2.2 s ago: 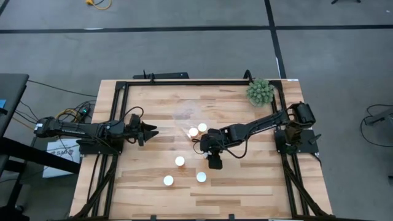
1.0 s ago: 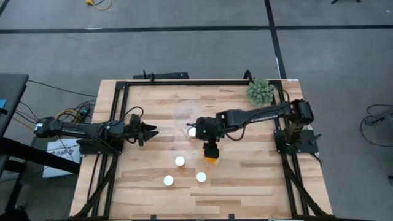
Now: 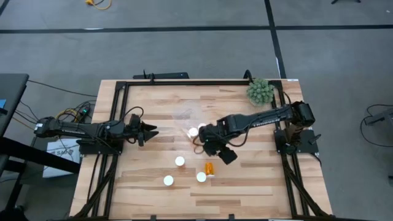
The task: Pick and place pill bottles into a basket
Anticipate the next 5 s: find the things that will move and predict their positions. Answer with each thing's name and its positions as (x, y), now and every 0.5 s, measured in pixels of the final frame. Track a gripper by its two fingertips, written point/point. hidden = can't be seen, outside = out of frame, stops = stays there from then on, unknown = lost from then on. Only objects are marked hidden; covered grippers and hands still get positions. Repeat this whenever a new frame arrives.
robot's right gripper: (217, 155)/(211, 147) (215, 158)/(206, 154) (214, 159)/(205, 155) (214, 158)/(205, 154) (218, 165)/(209, 162) (219, 168)/(209, 165) (219, 169)/(210, 166) (215, 170)/(206, 168) (213, 171)/(206, 168) (212, 171)/(205, 167) (213, 164)/(208, 158)

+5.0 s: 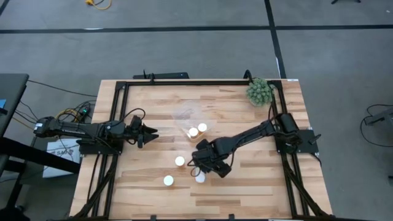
orange pill bottle with white cap: (202, 168) hidden (196, 146) (185, 129) (179, 109) (184, 101) (187, 107) (184, 112) (182, 112) (181, 109) (181, 115)
robot's right gripper: (213, 164)/(208, 158) (210, 153)/(207, 146) (200, 152)/(198, 144) (187, 135)/(186, 128) (179, 113)/(180, 106) (180, 101)/(182, 94) (189, 114)/(190, 108) (186, 119)/(185, 113) (184, 118)/(183, 112) (181, 114)/(183, 108) (180, 120)/(183, 114)

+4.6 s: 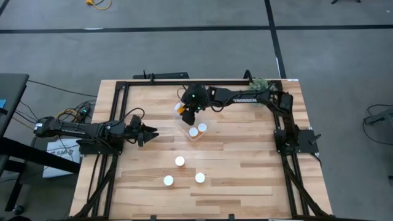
orange pill bottle with white cap: (181, 109) (181, 117) stops
robot's left gripper: (158, 130)/(159, 134) (158, 130)/(159, 135) (158, 131)/(159, 135) (158, 131)/(159, 135) (158, 129)/(159, 133) (158, 129)/(158, 138) (162, 129)/(161, 140) (161, 154)/(158, 164) (167, 167)/(161, 179) (169, 173)/(162, 184) (171, 170)/(163, 181)
robot's right gripper: (181, 114)/(183, 108) (180, 122)/(183, 116) (178, 121)/(182, 114) (180, 120)/(184, 114) (187, 132)/(188, 125) (220, 145)/(221, 139) (224, 143)/(226, 136) (229, 140)/(234, 135) (232, 141)/(236, 135) stops

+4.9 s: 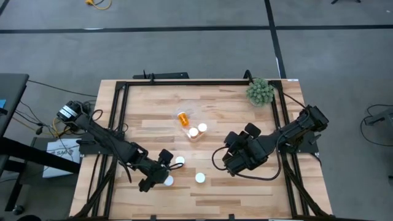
robot's left gripper: (171, 171)/(163, 182) (171, 169)/(164, 180) (171, 170)/(164, 181) (171, 172)/(164, 184) (171, 174)/(164, 185) (172, 176)/(165, 186) (173, 175)/(166, 186) (172, 175)/(166, 184) (172, 176)/(167, 183) (170, 174)/(164, 181) (173, 159)/(167, 166)
robot's right gripper: (232, 142)/(236, 137) (231, 143)/(236, 137) (231, 144)/(235, 138) (232, 146)/(236, 140) (231, 146)/(235, 141) (230, 147)/(234, 142) (229, 148)/(233, 143) stops

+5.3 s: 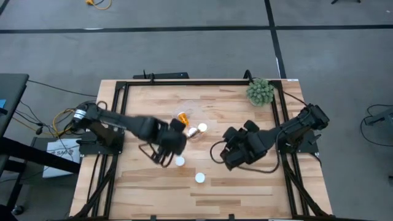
orange pill bottle with white cap: hidden hidden (185, 116) (185, 121) (185, 128) (184, 131) stops
robot's left gripper: (178, 140)/(173, 148) (186, 113)/(182, 121) (186, 109)/(184, 116) (185, 119)/(182, 125) (186, 125)/(182, 132) (184, 128)/(181, 135) (184, 129)/(181, 135) (184, 127)/(180, 135) (180, 125)/(176, 133) (182, 114)/(178, 123) (167, 101)/(166, 113)
robot's right gripper: (230, 140)/(234, 135) (235, 115)/(240, 110) (235, 103)/(239, 97) (234, 101)/(238, 95) (234, 101)/(238, 95) (233, 102)/(237, 96) (233, 102)/(237, 96) (233, 102)/(237, 96) (233, 102)/(237, 96) (231, 103)/(235, 97) (221, 118)/(224, 111)

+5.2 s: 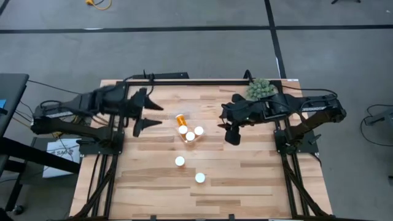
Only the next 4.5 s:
robot's left gripper: (164, 109)/(163, 121) (165, 124)/(164, 134) (166, 130)/(164, 141) stops
robot's right gripper: (218, 125)/(220, 118) (217, 138)/(218, 131) (211, 156)/(212, 147) (209, 172)/(210, 160) (205, 180)/(206, 168) (202, 178)/(203, 166) (198, 177)/(200, 166) (198, 181)/(200, 166) (202, 183)/(200, 167) (203, 183)/(200, 168)

